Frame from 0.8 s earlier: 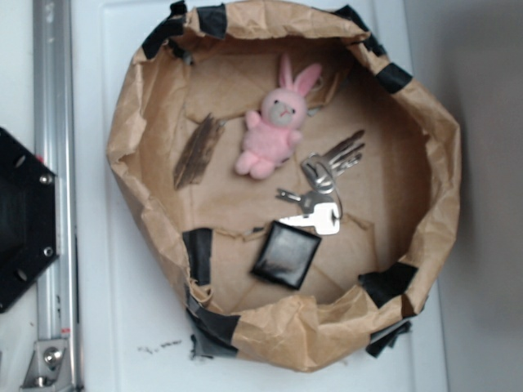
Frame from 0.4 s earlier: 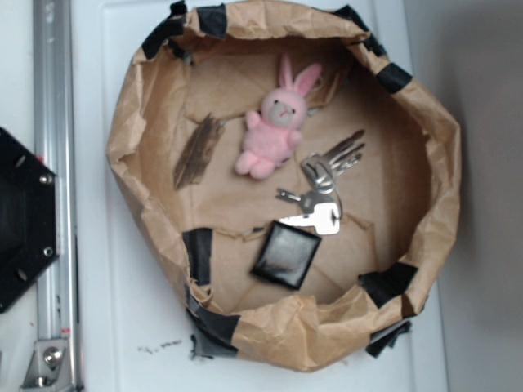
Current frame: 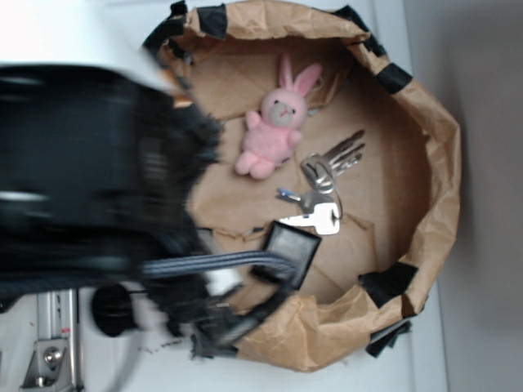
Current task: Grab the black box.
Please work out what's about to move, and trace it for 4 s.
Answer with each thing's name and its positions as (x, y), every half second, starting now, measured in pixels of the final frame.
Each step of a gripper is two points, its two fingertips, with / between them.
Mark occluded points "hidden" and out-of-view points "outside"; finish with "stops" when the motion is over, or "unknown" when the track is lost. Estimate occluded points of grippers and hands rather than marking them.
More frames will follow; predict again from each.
gripper: (176, 159)/(123, 237) (257, 163)/(201, 237) (274, 163)/(217, 237) (291, 180)/(240, 244) (281, 211)/(234, 270) (280, 225)/(238, 282) (294, 226)/(263, 282) (294, 232)/(270, 285) (264, 200)/(241, 252)

